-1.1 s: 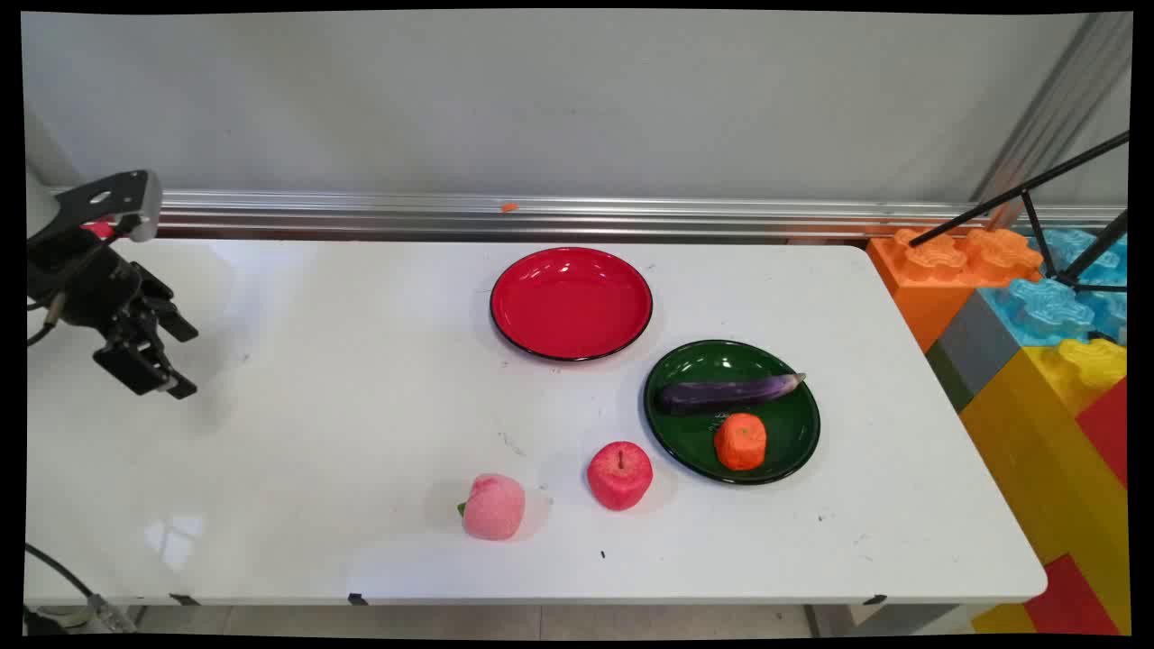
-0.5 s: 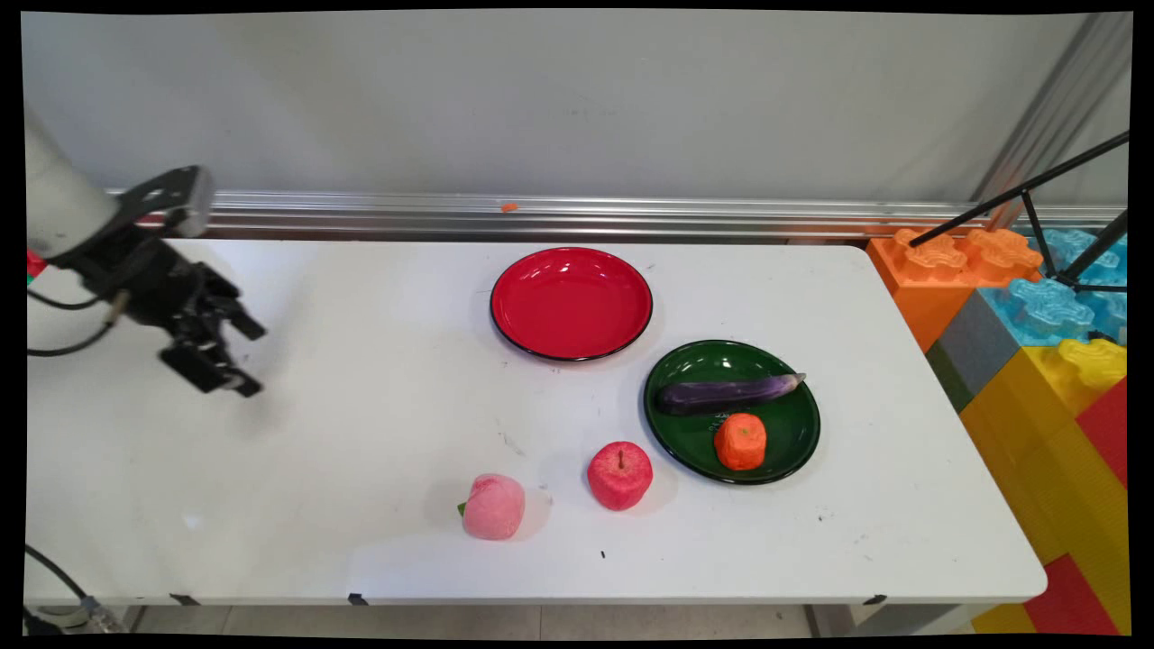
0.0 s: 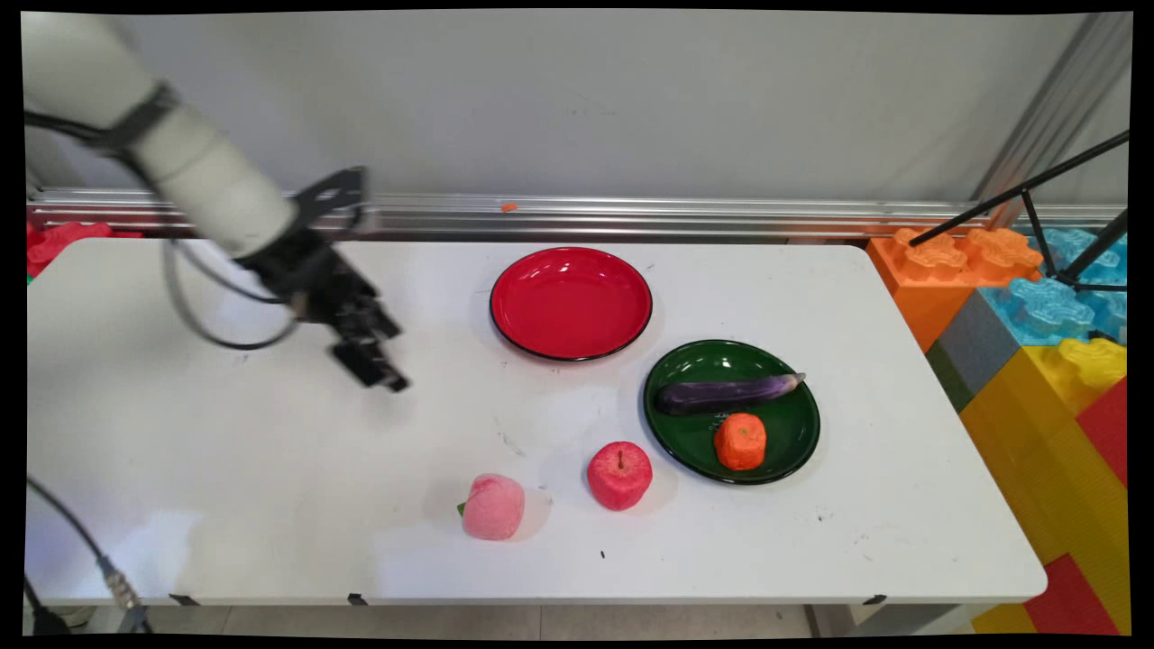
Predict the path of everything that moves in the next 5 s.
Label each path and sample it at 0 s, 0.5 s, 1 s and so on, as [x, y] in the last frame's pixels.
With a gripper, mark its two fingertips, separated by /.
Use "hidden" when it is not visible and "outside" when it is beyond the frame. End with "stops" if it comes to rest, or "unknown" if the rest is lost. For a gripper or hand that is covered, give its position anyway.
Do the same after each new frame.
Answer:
purple eggplant: [727, 391] [727, 391] [727, 391] [727, 391] [727, 391] [727, 391] [728, 386] [731, 377] [730, 365] [704, 333] [678, 301]
black robot gripper: [402, 386]/[398, 332] [529, 376]/[515, 324] [609, 375]/[592, 324] [657, 394]/[643, 343] [686, 414]/[674, 364] [694, 420]/[685, 374] [697, 414]/[690, 374] [702, 400]/[695, 368] [702, 383]/[695, 358] [670, 352]/[662, 327] [637, 321]/[629, 296]

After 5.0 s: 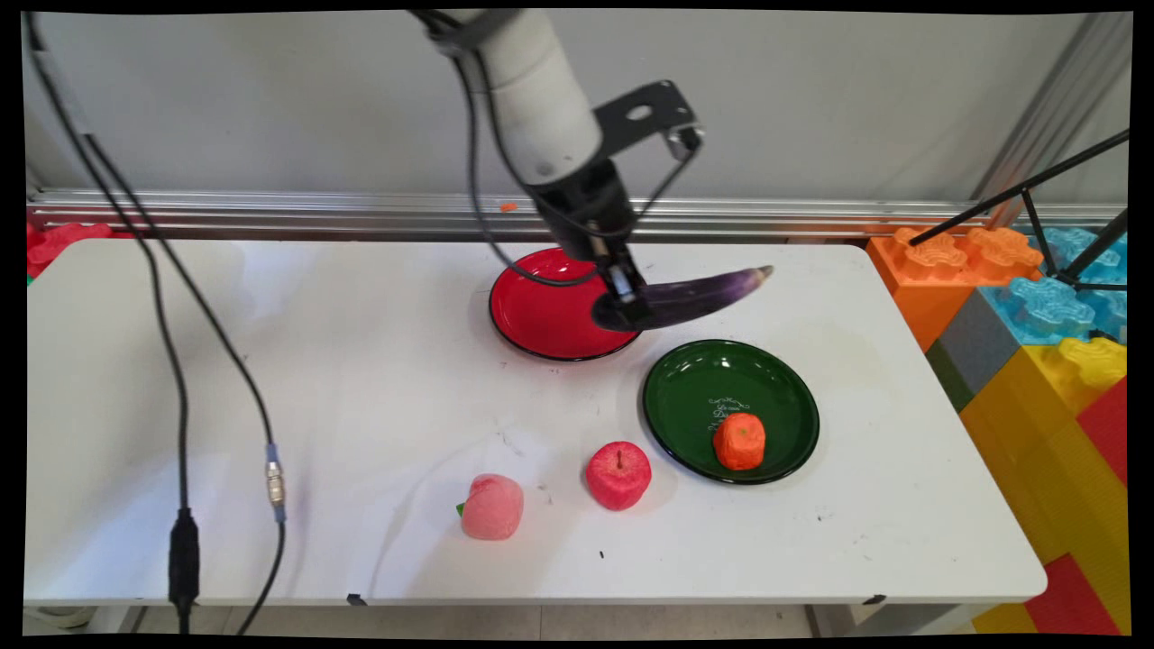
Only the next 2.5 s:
purple eggplant: [678, 301] [602, 313] [557, 334] [557, 366] [555, 389] [554, 398]
black robot gripper: [637, 321]/[629, 296] [555, 336]/[552, 310] [510, 360]/[506, 335] [518, 396]/[511, 372] [522, 420]/[513, 397] [521, 429]/[512, 406]

